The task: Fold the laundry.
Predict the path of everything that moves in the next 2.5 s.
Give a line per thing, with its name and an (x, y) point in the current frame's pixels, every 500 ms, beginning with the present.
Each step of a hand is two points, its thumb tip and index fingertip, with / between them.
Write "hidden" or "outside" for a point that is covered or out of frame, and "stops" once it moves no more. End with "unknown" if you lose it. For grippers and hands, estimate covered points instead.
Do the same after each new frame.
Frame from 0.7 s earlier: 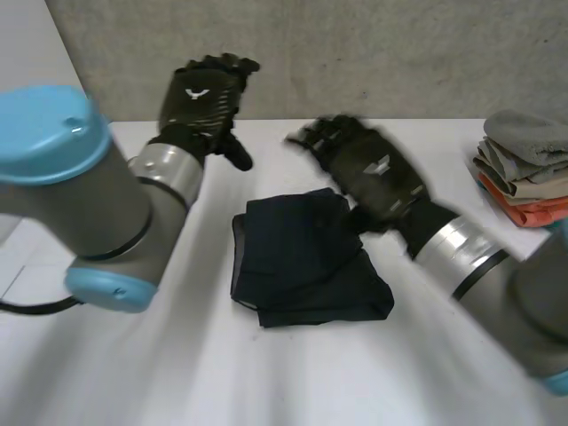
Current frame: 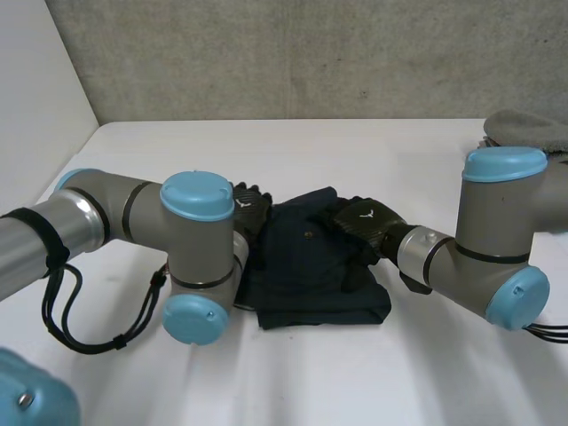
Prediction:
folded black shorts: (306, 262) (312, 262) (306, 262) (322, 247) (438, 168) (536, 101)
left robot hand: (260, 265)/(269, 197) (267, 257)/(290, 184) (315, 248)/(377, 144) (317, 249)/(375, 146) (313, 234)/(363, 129) (310, 222)/(354, 114)
right robot hand: (346, 287)/(310, 218) (365, 275)/(332, 203) (356, 304)/(334, 230) (342, 293)/(329, 218) outside outside

